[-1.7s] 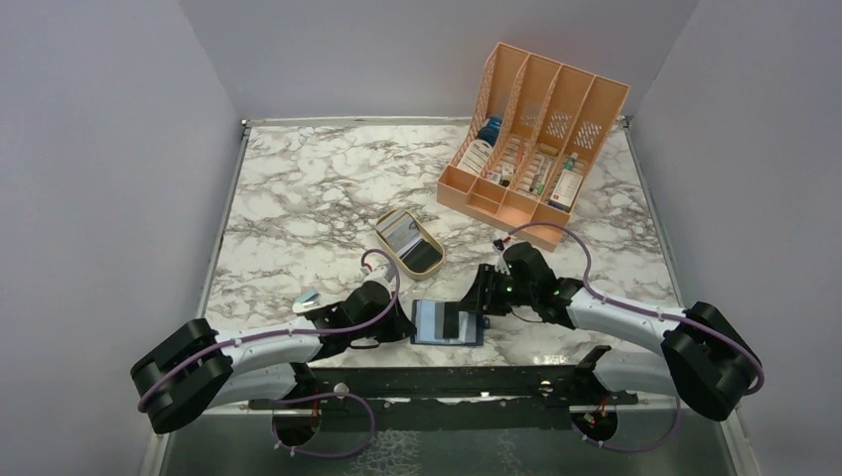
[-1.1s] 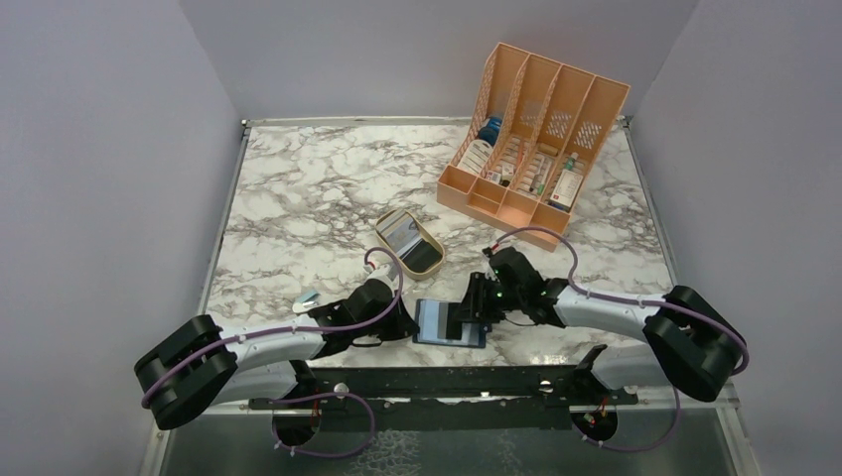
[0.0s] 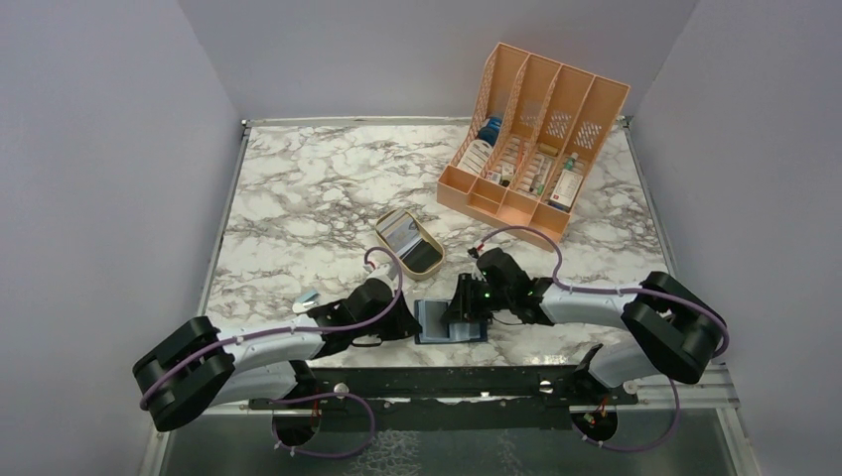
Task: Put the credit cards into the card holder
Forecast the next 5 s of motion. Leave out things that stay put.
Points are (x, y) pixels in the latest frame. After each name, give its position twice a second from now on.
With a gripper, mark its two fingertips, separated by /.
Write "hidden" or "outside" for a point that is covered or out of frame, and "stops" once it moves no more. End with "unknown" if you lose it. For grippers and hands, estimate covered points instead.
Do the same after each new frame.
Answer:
robot's left gripper: (417, 328)/(421, 327) (412, 315)/(426, 312) (419, 312)/(434, 310) (422, 309)/(437, 307) (422, 312)/(437, 310) (423, 313)/(438, 311) (422, 315)/(437, 312) (421, 315)/(437, 312) (423, 314)/(439, 311) (430, 310)/(445, 307) (441, 305)/(455, 302)

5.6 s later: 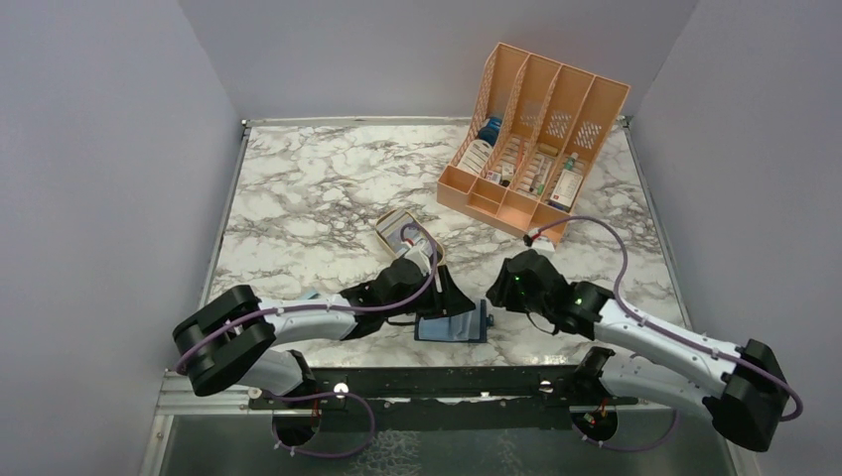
silver credit card: hidden hidden hidden hidden (408, 243) (405, 242) (403, 241) (415, 243) (426, 246) (438, 282) (445, 306)
robot's left gripper: (460, 307)/(474, 305) (452, 300)/(467, 300) (400, 234)/(419, 236) (394, 203)/(414, 214) (388, 214)/(405, 227) (393, 216)/(401, 223) (396, 220)/(396, 220) (403, 216)/(403, 216) (427, 236)/(427, 236) (435, 282)/(435, 282) (441, 302)/(441, 302)
robot's right gripper: (488, 292)/(501, 295) (493, 279)/(506, 281) (472, 271)/(484, 272) (471, 269)/(482, 270) (472, 272)/(483, 272) (471, 272)/(483, 273) (472, 273)/(483, 273) (470, 280)/(481, 280) (466, 302)/(475, 302) (479, 319)/(486, 319) (483, 321)/(488, 321)

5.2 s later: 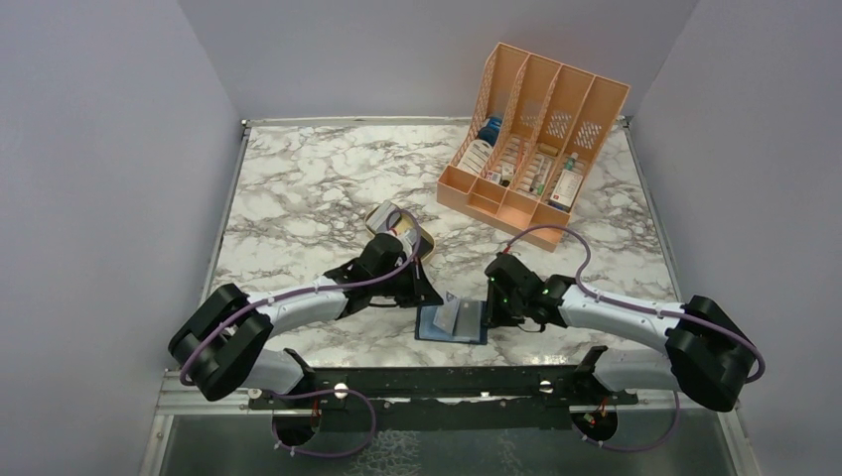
robot's left gripper: (442, 301)/(442, 301) (444, 307)/(444, 307) (443, 307)/(443, 307) (438, 307)/(438, 307) (439, 304)/(439, 304) (444, 302)/(444, 302) (441, 304)/(441, 304) (443, 306)/(443, 306) (443, 305)/(443, 305) (445, 310)/(445, 310) (448, 317)/(453, 316)
robot's right gripper: (483, 321)/(488, 321) (476, 312)/(482, 313) (472, 304)/(478, 305) (472, 311)/(479, 312) stops

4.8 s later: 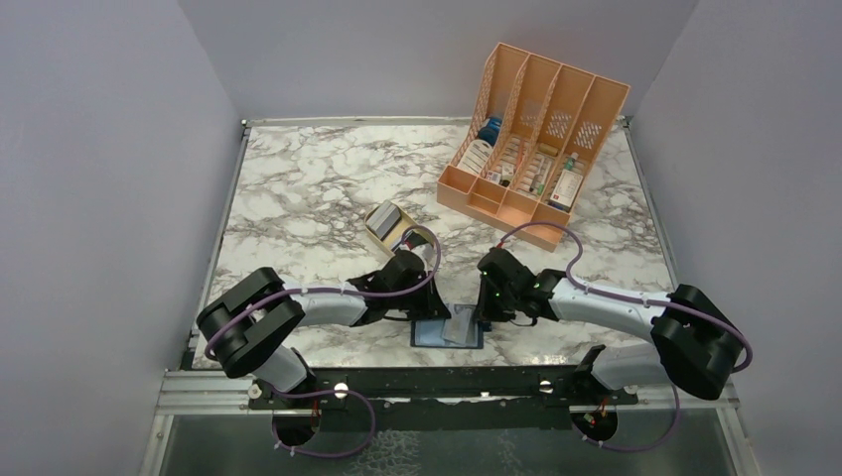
blue card holder: (447, 326) (449, 327) (447, 329) (447, 329) (446, 329) (446, 329) (448, 324) (451, 319) (453, 313) stops
silver credit card: (459, 323) (458, 325) (460, 327) (460, 327) (460, 327) (459, 327) (462, 323) (465, 319) (468, 314) stops
robot's left gripper: (450, 315)/(450, 315) (447, 317)/(456, 315) (448, 320)/(456, 319) (444, 318)/(457, 316) (441, 322)/(455, 320) (448, 324)/(456, 323) (458, 322)/(464, 321) (460, 314)/(471, 314) (454, 287)/(469, 289) (402, 224)/(418, 227) (380, 206)/(395, 213)
robot's right gripper: (474, 316)/(478, 317) (475, 316)/(481, 317) (477, 330)/(484, 332) (476, 330)/(483, 331) (476, 330)/(482, 331) (476, 330)/(482, 331) (477, 329)/(483, 330) (482, 313)/(490, 315) (483, 306)/(493, 307) (483, 298)/(494, 300) (482, 298)/(493, 299)

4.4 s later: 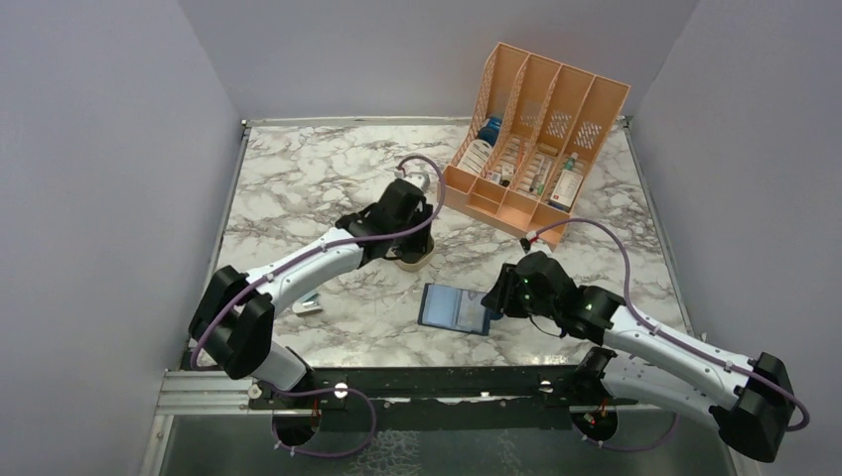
grey card with black stripe: hidden hidden (397, 237) (397, 237) (394, 236) (401, 236) (412, 236) (423, 249) (434, 269) (445, 289) (449, 298)
robot's left gripper: (414, 240)/(430, 243) (382, 202)/(398, 209) (382, 208)/(394, 216) (379, 212)/(389, 218) (380, 213)/(383, 215) (385, 213)/(385, 213) (404, 205)/(404, 205) (426, 256)/(426, 256) (436, 277)/(436, 277) (436, 280)/(436, 280) (430, 274)/(434, 275)
robot's right gripper: (483, 301)/(494, 302) (483, 298)/(494, 299) (480, 298)/(491, 299) (479, 298)/(489, 299) (478, 298)/(489, 299) (478, 297)/(488, 298) (467, 293)/(476, 293) (456, 287)/(462, 288) (448, 286)/(454, 289) (456, 290)/(457, 290) (459, 297)/(459, 297)

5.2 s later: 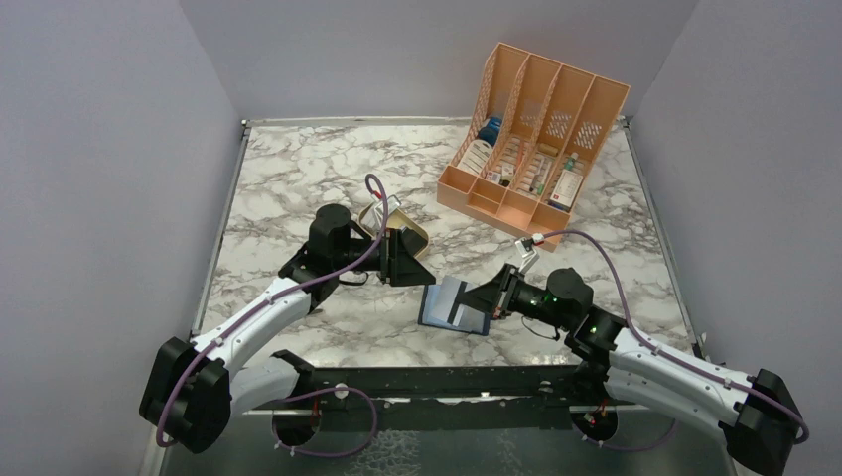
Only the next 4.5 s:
silver credit card: (471, 310) (471, 310) (470, 310) (468, 310) (465, 309) (462, 308) (464, 300) stops
grey card with black stripe: (449, 300) (442, 297) (441, 301) (437, 302) (427, 295) (417, 300) (415, 311) (415, 317) stops
robot's left gripper: (430, 275)/(436, 278) (430, 284)/(436, 286) (437, 288)/(437, 288) (440, 292)/(440, 292) (433, 281)/(433, 281) (418, 292)/(418, 292) (414, 309)/(414, 309) stops
robot's right gripper: (457, 298)/(458, 298) (450, 294)/(450, 294) (445, 296)/(447, 296) (454, 300)/(454, 300) (463, 305)/(464, 305) (466, 302)/(467, 302) (467, 289)/(468, 289) (471, 286)/(472, 286) (472, 290)/(473, 290) (468, 293)/(469, 293)

